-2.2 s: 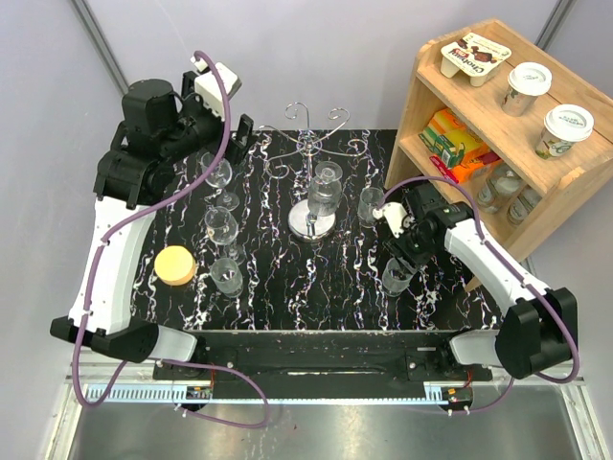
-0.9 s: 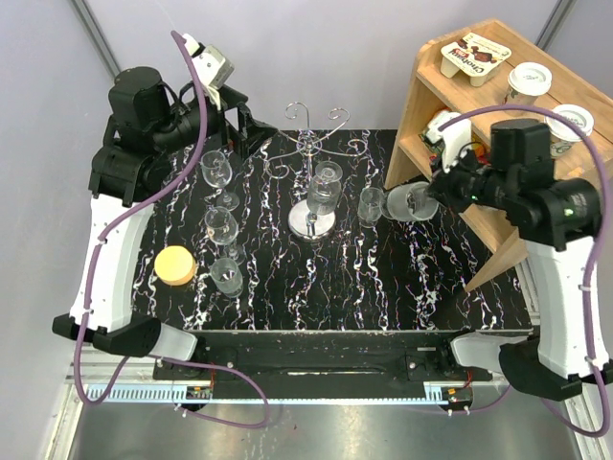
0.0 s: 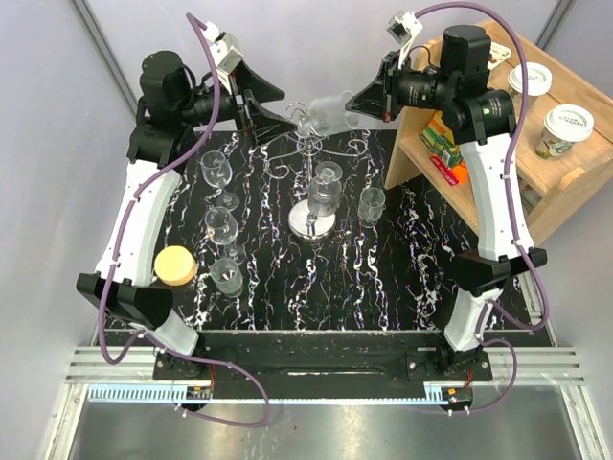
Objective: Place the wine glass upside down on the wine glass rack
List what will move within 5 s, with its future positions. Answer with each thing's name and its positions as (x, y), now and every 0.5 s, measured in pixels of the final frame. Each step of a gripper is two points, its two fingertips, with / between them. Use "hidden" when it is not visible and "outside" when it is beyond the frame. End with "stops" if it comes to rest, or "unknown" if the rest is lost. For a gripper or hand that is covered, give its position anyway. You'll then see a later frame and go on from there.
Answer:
ribbed clear wine glass: (328, 115) (322, 111) (317, 107) (315, 113) (312, 121) (306, 128) (298, 135) (300, 134) (303, 132) stops
robot's left gripper: (285, 94)/(296, 123) (284, 96)/(290, 127) (296, 100)/(298, 130) (299, 108)/(299, 125) (293, 107)/(297, 123) (291, 101)/(297, 117) (299, 98)/(307, 115) (301, 94)/(311, 109) (305, 96)/(316, 110) (305, 89)/(316, 103) (307, 91)/(317, 104)
robot's right gripper: (348, 104)/(348, 104) (340, 95)/(340, 95) (335, 96)/(335, 96) (335, 97)/(335, 97) (333, 120)/(335, 116) (335, 135)/(341, 128) (320, 150)/(333, 128) (311, 160)/(322, 136) (306, 152)/(318, 129) (303, 154)/(313, 133) (302, 153)/(311, 131)

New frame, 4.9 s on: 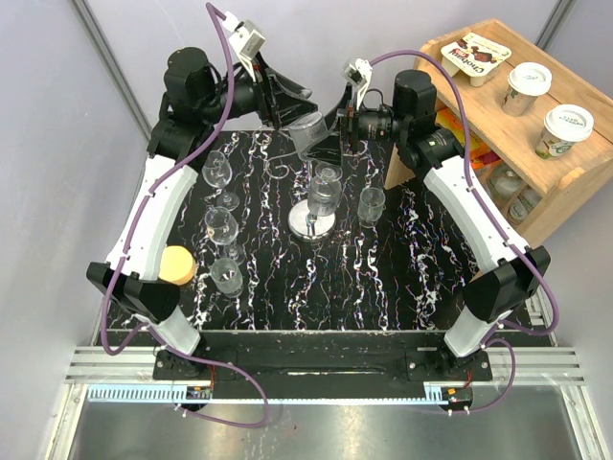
ribbed clear wine glass: (306, 129) (307, 130) (308, 131) (311, 132) (338, 125) (350, 143) (353, 155) (353, 156) (356, 155) (361, 153) (363, 153)
robot's left gripper: (307, 91)/(317, 104) (308, 90)/(318, 104) (306, 93)/(316, 107) (298, 84)/(315, 111) (255, 86)/(277, 114) (240, 116)/(264, 145) (230, 98)/(256, 117) (276, 99)/(290, 129) (306, 117)/(314, 149) (311, 122)/(316, 144) (315, 132)/(317, 141)
robot's right gripper: (302, 153)/(311, 131) (303, 152)/(308, 135) (303, 155)/(308, 137) (306, 159)/(312, 143) (330, 151)/(340, 133) (346, 169)/(358, 149) (343, 182)/(354, 163) (345, 184)/(355, 164) (352, 180)/(363, 160) stops

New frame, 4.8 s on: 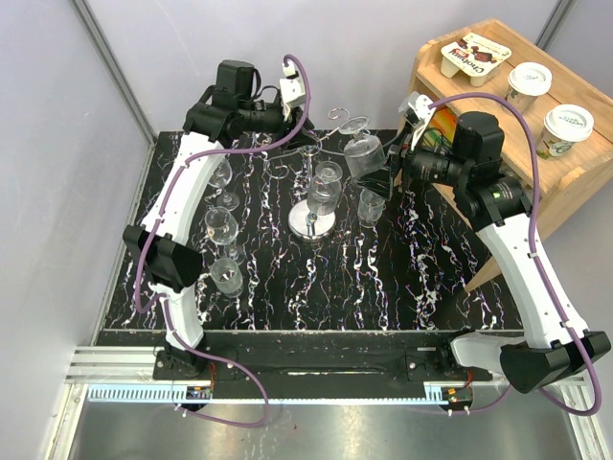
ribbed clear wine glass: (363, 152) (363, 154) (362, 156) (359, 168) (350, 190) (343, 198) (337, 197) (334, 194) (331, 190) (325, 192) (320, 195)
clear patterned goblet: (325, 190) (329, 189) (334, 189) (345, 184) (354, 178) (357, 176) (356, 175) stops
robot's left gripper: (314, 129)/(317, 141) (315, 136)/(317, 142) (315, 137)/(317, 142) (318, 140)/(320, 143) (317, 142)/(319, 144) (317, 144)/(319, 146) (317, 144)/(319, 146) (316, 143)/(318, 145) (314, 142)/(317, 144) (313, 140)/(315, 142) (318, 141)/(320, 143)
robot's right gripper: (354, 177)/(367, 158) (355, 179)/(367, 160) (355, 181)/(367, 161) (353, 193)/(364, 175) (348, 215)/(357, 198) (340, 222)/(349, 204) (332, 221)/(341, 203) (328, 217)/(337, 201) (325, 213)/(335, 199) (322, 211)/(330, 198) (314, 219)/(321, 205)

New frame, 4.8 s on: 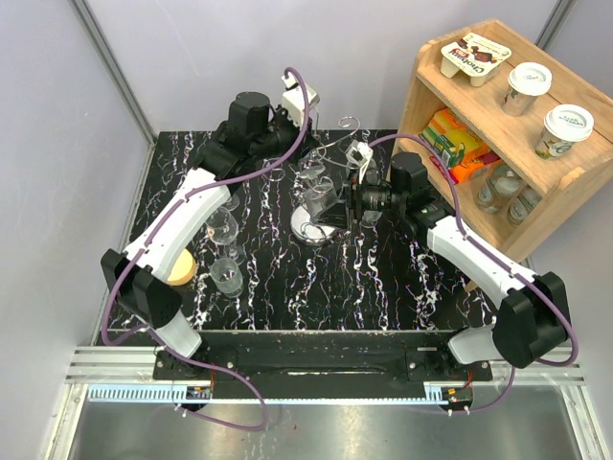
robot's right gripper: (314, 219)/(321, 205) (318, 224)/(325, 209) (320, 226)/(327, 211) (318, 223)/(327, 206) (317, 222)/(328, 204) (315, 220)/(327, 202) (314, 219)/(327, 202) (314, 218)/(329, 201) (319, 222)/(335, 206) (316, 216)/(332, 200) (319, 221)/(335, 205)

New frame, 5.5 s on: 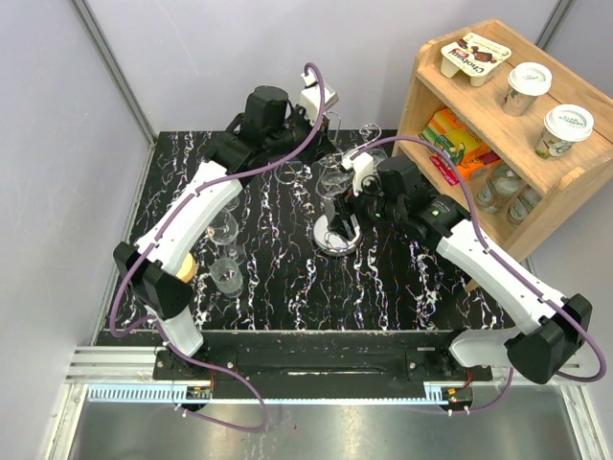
ribbed clear wine glass: (335, 197) (339, 205) (341, 207) (343, 207) (346, 207) (348, 205) (354, 217) (359, 215) (362, 211) (364, 198) (358, 147)
chrome wire glass rack: (332, 185) (337, 188) (338, 189) (340, 187) (343, 185) stops
clear patterned goblet: (374, 175) (379, 186) (380, 189) (383, 181) (388, 169) (389, 164) (388, 167) (391, 173) (393, 179) (396, 184) (396, 186)
robot's left gripper: (332, 146)/(334, 148) (340, 154)/(342, 156) (343, 155)/(345, 157) (344, 154)/(346, 156) (349, 142)/(351, 144) (348, 137)/(350, 139) (347, 136)/(350, 140) (335, 135)/(352, 156) (328, 134)/(349, 160) (323, 126)/(343, 157) (323, 129)/(335, 169)
robot's right gripper: (329, 227)/(346, 210) (333, 236)/(349, 218) (333, 236)/(349, 216) (335, 234)/(352, 215) (335, 225)/(353, 205) (336, 215)/(354, 194) (344, 234)/(358, 209) (351, 227)/(366, 201) (352, 236)/(365, 209) (352, 212)/(368, 183) (342, 154)/(365, 126)

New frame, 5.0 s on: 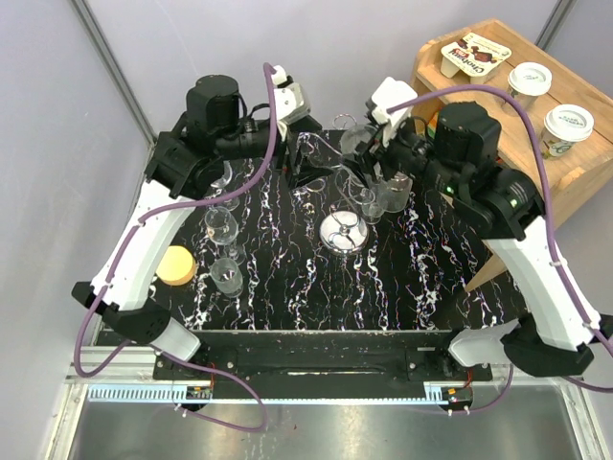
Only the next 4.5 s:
ribbed clear wine glass: (358, 147) (355, 133) (353, 119) (353, 126) (353, 134) (352, 142) (351, 149) (353, 154) (367, 150) (372, 149)
robot's left gripper: (323, 129)/(335, 169) (334, 134)/(343, 168) (348, 126)/(352, 160) (356, 137)/(357, 156) (350, 142)/(352, 161) (338, 141)/(342, 158) (337, 144)/(341, 160) (337, 146)/(341, 163) (341, 141)/(345, 156) (349, 148)/(349, 148)
robot's right gripper: (343, 154)/(365, 127) (351, 104)/(378, 82) (341, 108)/(363, 89) (339, 106)/(360, 88) (346, 129)/(367, 110) (352, 154)/(373, 134) (352, 161)/(373, 141) (354, 168)/(374, 149) (363, 171)/(391, 149) (367, 173)/(394, 152)

